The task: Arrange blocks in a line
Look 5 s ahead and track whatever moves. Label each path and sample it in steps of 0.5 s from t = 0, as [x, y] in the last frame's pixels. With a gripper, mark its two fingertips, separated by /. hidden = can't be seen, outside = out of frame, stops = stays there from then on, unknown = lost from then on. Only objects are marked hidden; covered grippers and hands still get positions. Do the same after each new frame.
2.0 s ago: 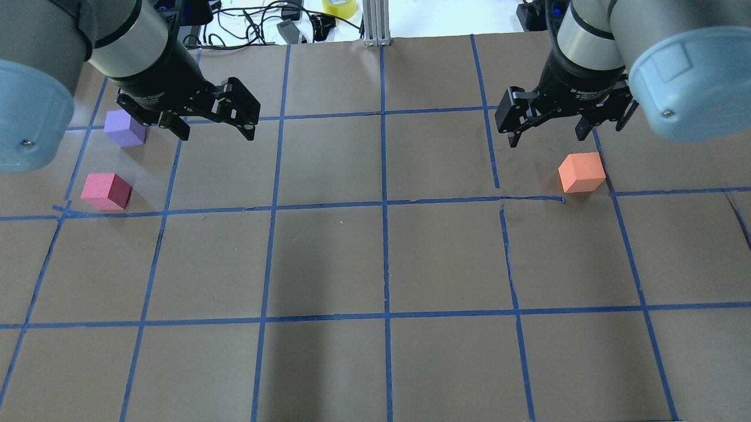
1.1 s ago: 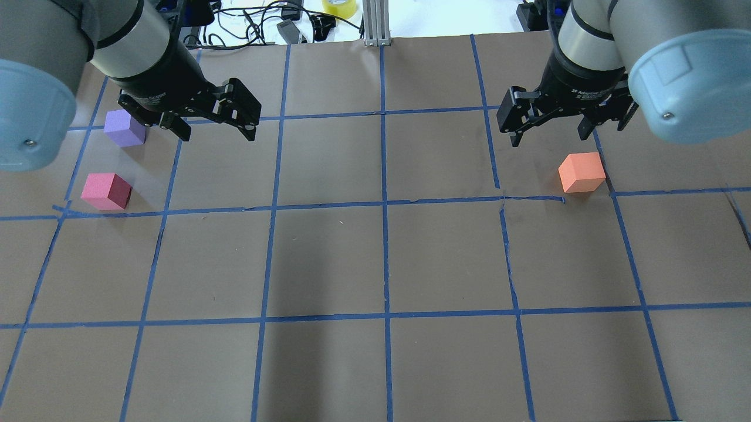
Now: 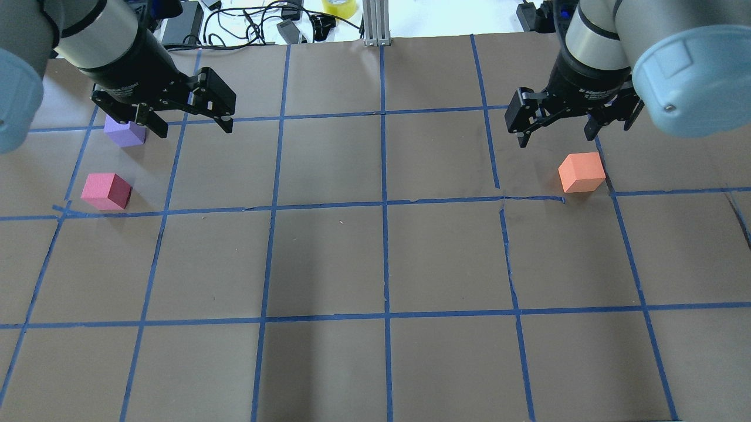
orange block: [582, 172] [582, 172] [582, 172] [582, 172] [582, 172] [583, 172] [567, 153] [519, 131] [454, 123] [388, 115] [369, 126]
robot's right gripper: [523, 141]/[584, 135] [579, 135]/[639, 130] [607, 140]/[659, 135] [583, 159]/[627, 156] [568, 169]/[610, 169] [566, 176]/[604, 175] [569, 161]/[596, 160] [498, 120]/[527, 118] [429, 112]/[457, 110] [380, 114]/[406, 115] [358, 125]/[382, 127]

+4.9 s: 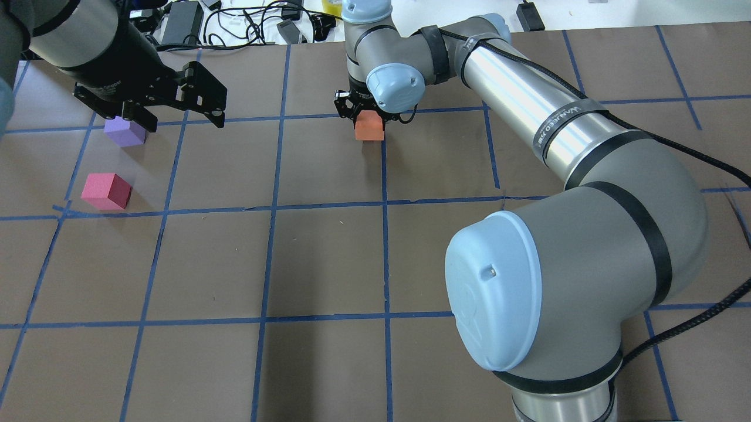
orange block: [370, 125] [366, 129] [364, 130] [364, 130] [364, 130] [364, 130] [364, 130] [364, 130] [361, 131] [355, 130] [273, 119]
robot's left gripper: [159, 127]/[220, 121] [158, 128]/[219, 123] [159, 131]/[220, 127] [150, 109]/[211, 103] [189, 88]/[244, 82] [271, 96]/[318, 90] [324, 107]/[366, 102] [340, 124]/[378, 122] [342, 127]/[377, 125] [338, 121]/[360, 121] [259, 108]/[282, 105]
robot's right gripper: [360, 123]/[385, 125] [356, 130]/[379, 132] [350, 129]/[382, 132] [349, 109]/[389, 112] [401, 67]/[450, 66] [489, 60]/[543, 52] [513, 99]/[568, 90] [519, 119]/[576, 110] [519, 128]/[576, 119] [521, 146]/[580, 138] [523, 152]/[583, 144]

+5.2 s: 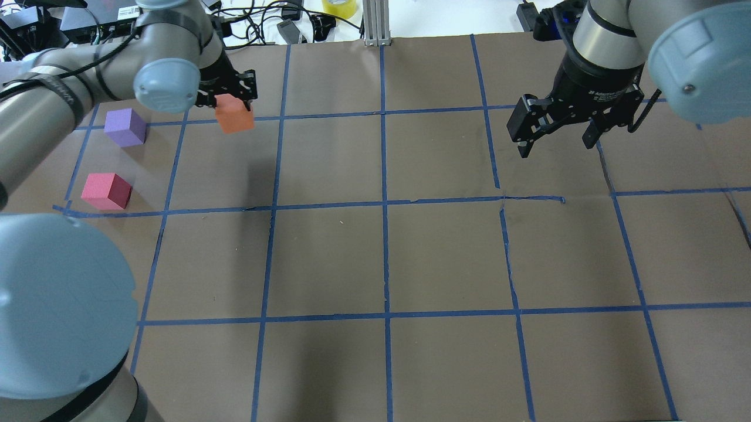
orange block: [233, 114] [135, 136] [102, 149] [111, 151] [114, 154] [115, 156] stops
robot's left gripper: [222, 111]/[246, 107] [126, 135]/[150, 131] [92, 148]/[115, 144] [103, 149]/[125, 144] [107, 152]/[128, 149] [108, 154]/[128, 152] [98, 155]/[129, 153] [91, 150]/[130, 148] [104, 120]/[152, 115] [139, 99]/[197, 92] [166, 93]/[233, 89]

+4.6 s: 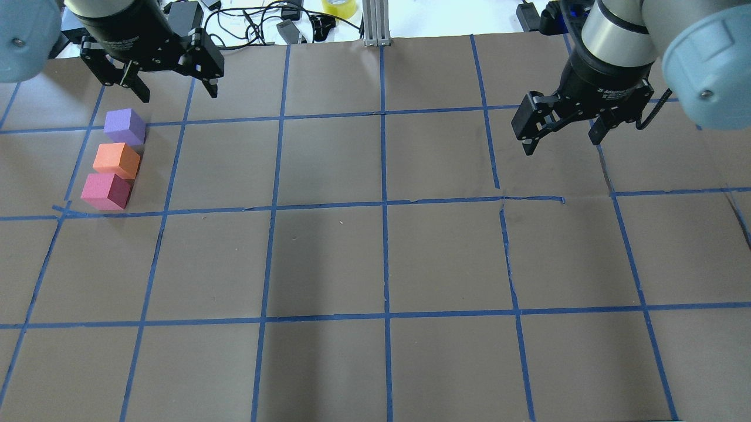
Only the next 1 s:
robot's left gripper: [150, 98]/[212, 93] [162, 95]/[230, 90] [140, 106]/[210, 99]

